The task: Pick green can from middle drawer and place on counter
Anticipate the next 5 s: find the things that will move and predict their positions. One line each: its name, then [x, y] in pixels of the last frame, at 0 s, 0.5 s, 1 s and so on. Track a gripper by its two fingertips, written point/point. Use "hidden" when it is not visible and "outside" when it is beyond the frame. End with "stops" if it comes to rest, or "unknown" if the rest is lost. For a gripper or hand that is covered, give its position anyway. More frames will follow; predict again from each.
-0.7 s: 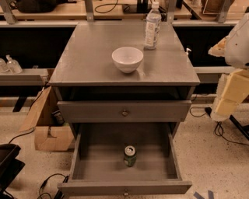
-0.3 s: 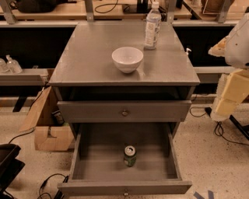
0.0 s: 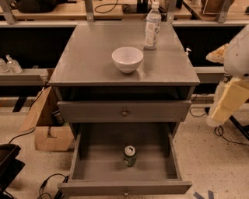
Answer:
robot gripper with yellow fingers: [207, 58]/[212, 124] [198, 93]/[198, 156] [192, 104]/[188, 164] [189, 104]/[180, 159] [185, 103]/[172, 155] [163, 116]/[152, 161] [150, 124]/[141, 166] [142, 131]/[134, 170] [136, 137]/[129, 169] [131, 143]/[126, 165] [124, 148]/[121, 162]

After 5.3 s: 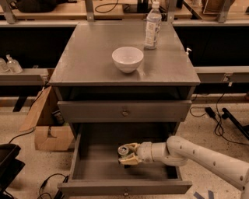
green soda can: [124, 156] [128, 143] [137, 117] [130, 78] [113, 42] [101, 38] [89, 34] [80, 28] [74, 17] [77, 20] [82, 27]
robot gripper with yellow fingers: [124, 147]/[119, 161] [128, 131]/[123, 146] [135, 104]/[130, 120] [130, 65]/[122, 79] [112, 28]/[103, 41] [100, 25]/[90, 36] [88, 22]/[78, 31] [78, 17]/[68, 24] [73, 8]/[63, 13] [76, 11]/[66, 15] [80, 18]/[71, 22]

